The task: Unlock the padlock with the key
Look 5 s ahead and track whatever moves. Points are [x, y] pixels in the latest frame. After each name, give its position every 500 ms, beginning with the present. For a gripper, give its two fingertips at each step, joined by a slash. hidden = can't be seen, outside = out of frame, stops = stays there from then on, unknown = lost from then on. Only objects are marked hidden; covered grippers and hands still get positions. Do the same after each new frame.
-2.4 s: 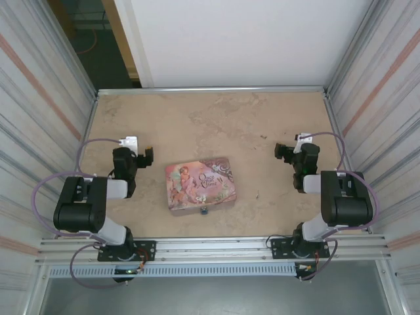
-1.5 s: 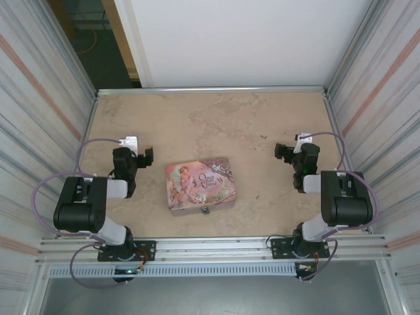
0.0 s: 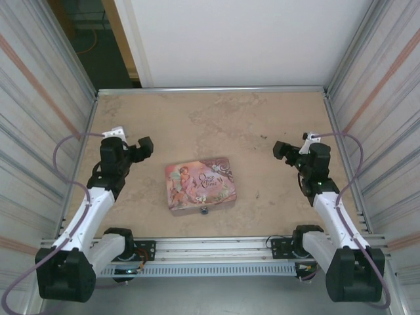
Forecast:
pink storybook box: [200, 186] [200, 186] [200, 186] [200, 186] [202, 185] [206, 176] [210, 162] [211, 157] [213, 151] stops
small blue padlock: [204, 211] [204, 211] [204, 211] [204, 211] [205, 209] [206, 200] [205, 184] [206, 178] [206, 172] [207, 169] [207, 169]
robot's left gripper: [125, 146]/[147, 140] [143, 168]/[160, 159] [156, 184]/[172, 173] [166, 192]/[183, 183] [171, 191]/[187, 181] [176, 180]/[192, 170] [183, 154]/[200, 147] [186, 141]/[202, 133] [184, 139]/[200, 131] [170, 138]/[185, 131] [163, 161]/[179, 154]
robot's right gripper: [279, 143]/[299, 148] [265, 152]/[281, 159] [238, 168]/[254, 175] [224, 173]/[241, 178] [219, 173]/[234, 178] [222, 166]/[236, 171] [227, 153]/[241, 160] [228, 146]/[242, 153] [229, 141]/[245, 150] [242, 148]/[259, 154] [254, 176]/[268, 180]

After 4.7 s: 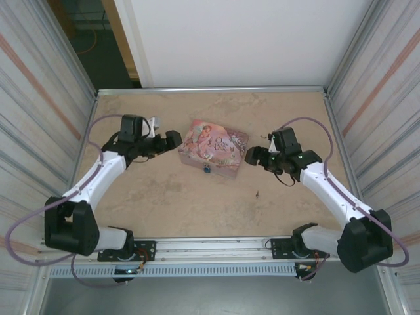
small metal key: [257, 195] [257, 195] [257, 195] [257, 195] [257, 195] [257, 195] hidden hidden [231, 151] [228, 149] [225, 147]
robot's left gripper: [166, 148]/[182, 141] [164, 172]/[179, 164] [164, 174]/[180, 166] [164, 174]/[180, 166] [164, 174]/[180, 166] [163, 175]/[178, 166] [162, 166]/[177, 157] [181, 146]/[191, 139] [206, 139]/[213, 135] [220, 142]/[226, 138] [224, 144]/[229, 142]
robot's right gripper: [248, 158]/[264, 163] [255, 184]/[266, 187] [255, 191]/[261, 193] [256, 194]/[261, 195] [256, 196]/[260, 196] [258, 196]/[258, 196] [254, 181]/[254, 181] [243, 157]/[243, 157] [234, 149]/[234, 149] [230, 150]/[230, 150] [227, 149]/[227, 149]

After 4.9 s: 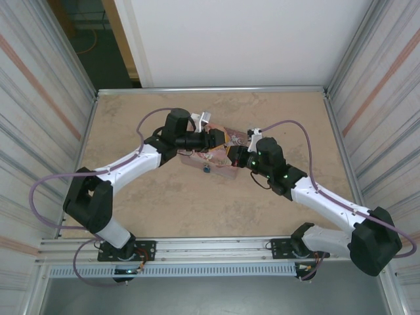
small metal key: [225, 147] [224, 146] [228, 139] [215, 138] [206, 137] [203, 136] [204, 137] [212, 141] [219, 146] [226, 150] [225, 152]
robot's left gripper: [223, 144]/[229, 141] [226, 142]/[227, 142] [216, 133]/[216, 133] [206, 127]/[207, 127] [207, 130]/[207, 130] [207, 130]/[207, 130] [206, 130]/[208, 131] [188, 131]/[197, 135] [176, 161]/[189, 163] [185, 168]/[197, 166] [188, 161]/[199, 159]
robot's right gripper: [228, 149]/[228, 149] [226, 148]/[226, 148] [229, 142]/[233, 143] [218, 139]/[222, 138] [206, 136]/[209, 135] [205, 137]/[206, 137] [206, 138]/[206, 138] [216, 142]/[216, 142] [224, 147]/[225, 147] [227, 152]/[227, 152] [226, 154]/[226, 154]

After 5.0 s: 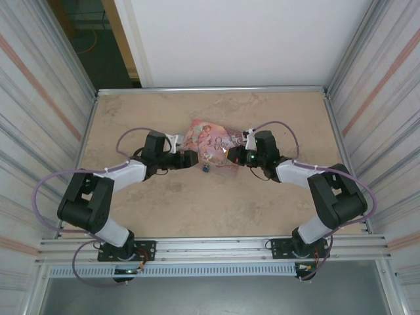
small blue padlock: [207, 169] [206, 165] [206, 165] [206, 165] hidden hidden hidden hidden hidden hidden [215, 169]
small metal key: [225, 152] [224, 151] [224, 151] [224, 151] [224, 151] [224, 151] [225, 151] [225, 151] [225, 155] [225, 164] [224, 174]
robot's left gripper: [188, 161]/[200, 159] [189, 156]/[200, 154] [187, 159]/[198, 161] [198, 165]/[208, 170] [203, 165]/[212, 169] [204, 164]/[212, 168] [205, 163]/[210, 166] [207, 164]/[211, 166] [209, 168]/[213, 168] [211, 168]/[215, 168] [213, 168]/[216, 168]
robot's right gripper: [226, 154]/[226, 154] [226, 152]/[226, 152] [225, 152]/[225, 152] [225, 152]/[225, 152] [225, 151]/[225, 151] [225, 151]/[225, 151] [225, 151]/[225, 151] [228, 150]/[228, 150] [225, 156]/[225, 156] [227, 174]/[227, 174] [226, 180]/[226, 180]

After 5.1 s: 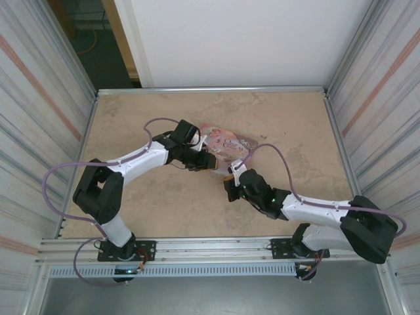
small metal key: [224, 176] [223, 174] [222, 173] [222, 171] [221, 171] [220, 170] [221, 170] [221, 170] [221, 169] [219, 167] [218, 165]
robot's right gripper: [225, 179]/[225, 179] [222, 175]/[222, 175] [223, 174]/[223, 174] [223, 173]/[223, 173] [223, 172]/[223, 172] [222, 172]/[223, 172] [223, 171]/[223, 171] [223, 171]/[223, 171] [222, 171]/[222, 171] [220, 169]/[220, 169] [218, 167]/[218, 167]

